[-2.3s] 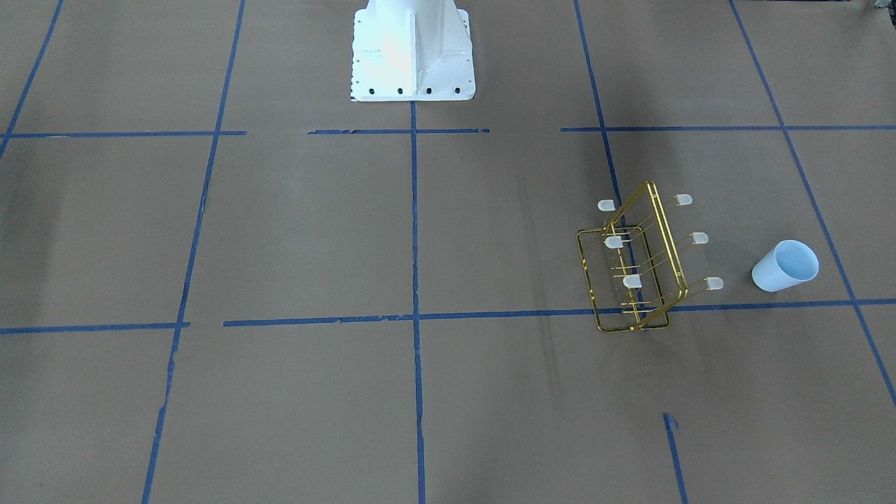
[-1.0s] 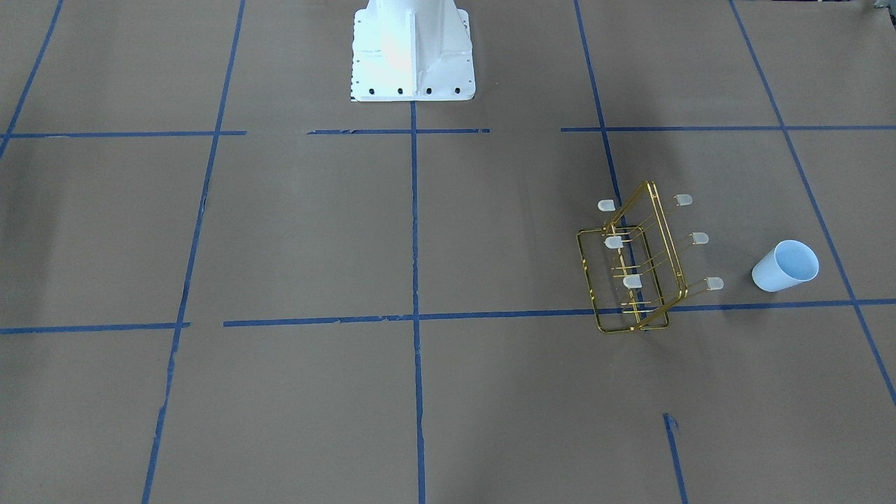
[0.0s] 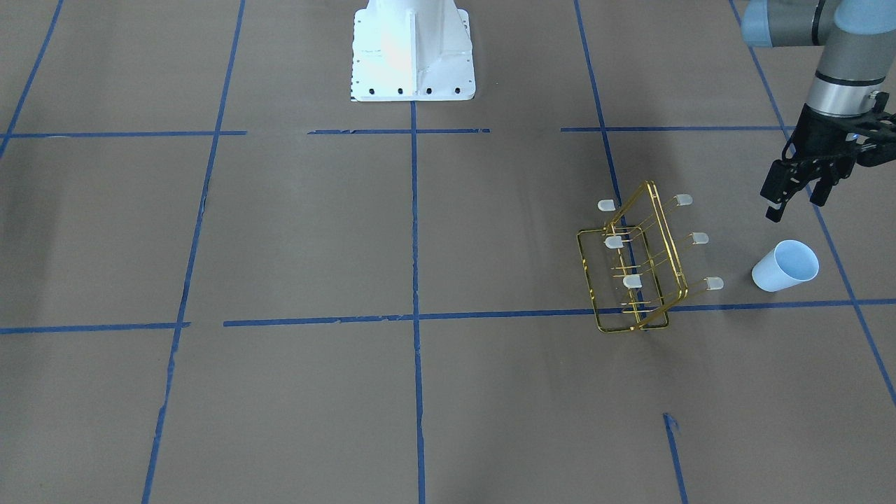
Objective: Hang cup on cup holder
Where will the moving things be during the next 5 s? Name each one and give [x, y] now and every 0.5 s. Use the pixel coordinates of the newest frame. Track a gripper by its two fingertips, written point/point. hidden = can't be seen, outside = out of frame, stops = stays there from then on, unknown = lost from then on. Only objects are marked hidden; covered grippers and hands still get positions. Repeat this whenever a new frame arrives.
robot's left gripper: [816, 206]/[774, 220] [810, 222]/[773, 239] [810, 230]/[774, 249] [802, 245]/[766, 264] [808, 256]/[773, 278] [803, 263]/[769, 285] [810, 264]/[776, 286] [807, 263]/[774, 286] [804, 263]/[771, 285] [812, 267]/[780, 291] [814, 274]/[783, 298]

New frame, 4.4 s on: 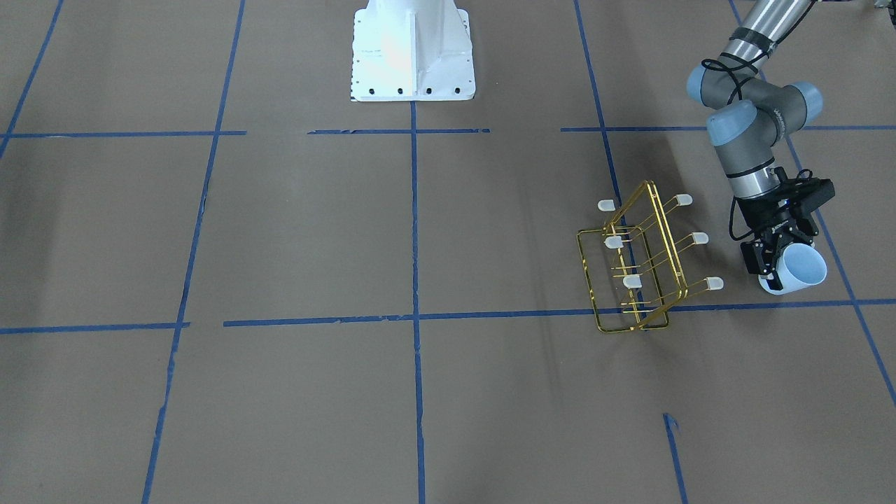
light blue cup: [794, 269] [798, 272] [797, 273] [798, 268] [808, 247] [813, 229] [808, 213] [803, 198] [793, 181] [779, 162] [763, 164]
robot's left gripper: [811, 265]/[778, 288] [814, 272]/[782, 297] [810, 276]/[778, 299] [804, 281]/[780, 298] [812, 263]/[787, 280] [824, 244]/[804, 252] [811, 229]/[815, 224] [789, 217]/[820, 207] [749, 197]/[796, 196] [747, 173]/[801, 180] [759, 167]/[810, 178]

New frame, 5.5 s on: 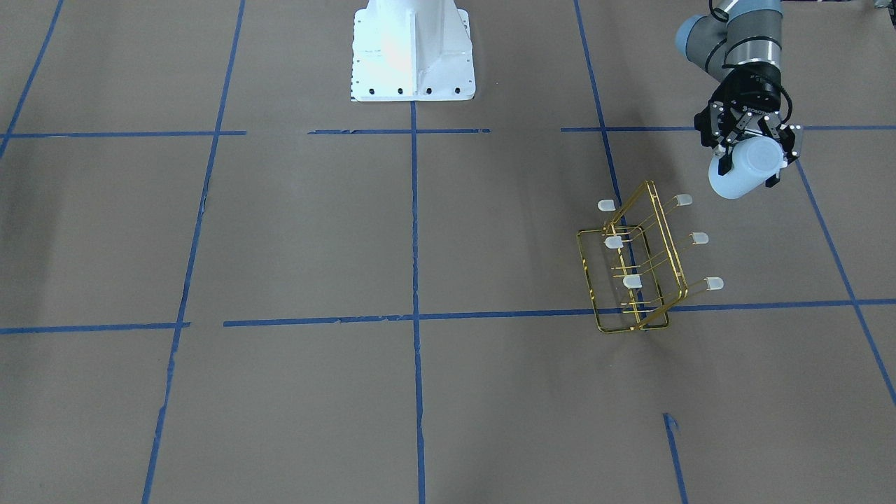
light blue cup: [746, 167] [723, 172] [708, 180] [701, 185] [694, 192] [675, 209] stops
robot's left gripper: [728, 174]/[772, 184] [708, 178]/[748, 188] [693, 186]/[732, 196] [689, 192]/[728, 201] [680, 196]/[720, 206] [673, 188]/[727, 201] [676, 169]/[734, 183] [698, 158]/[765, 165] [747, 178]/[805, 175] [823, 212]/[860, 218] [874, 216]/[878, 232]

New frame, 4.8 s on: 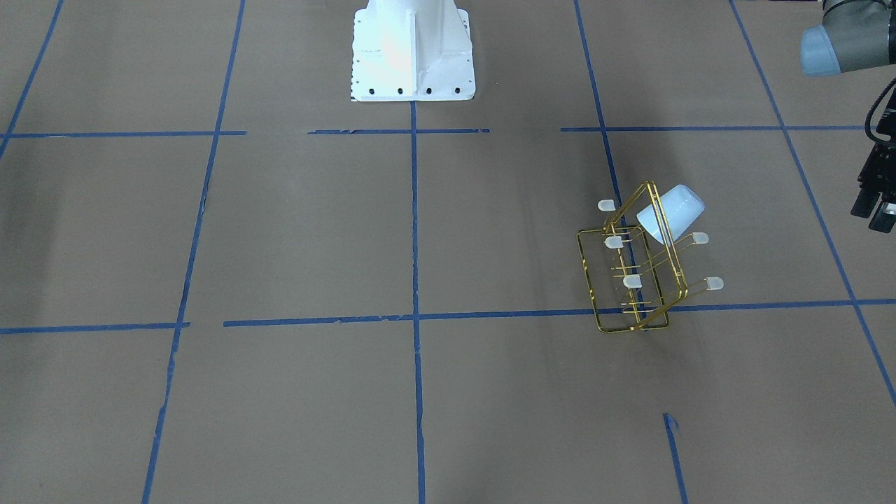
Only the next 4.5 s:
robot's left gripper: [859, 218]/[877, 231] outside/[889, 224] outside outside outside outside stops

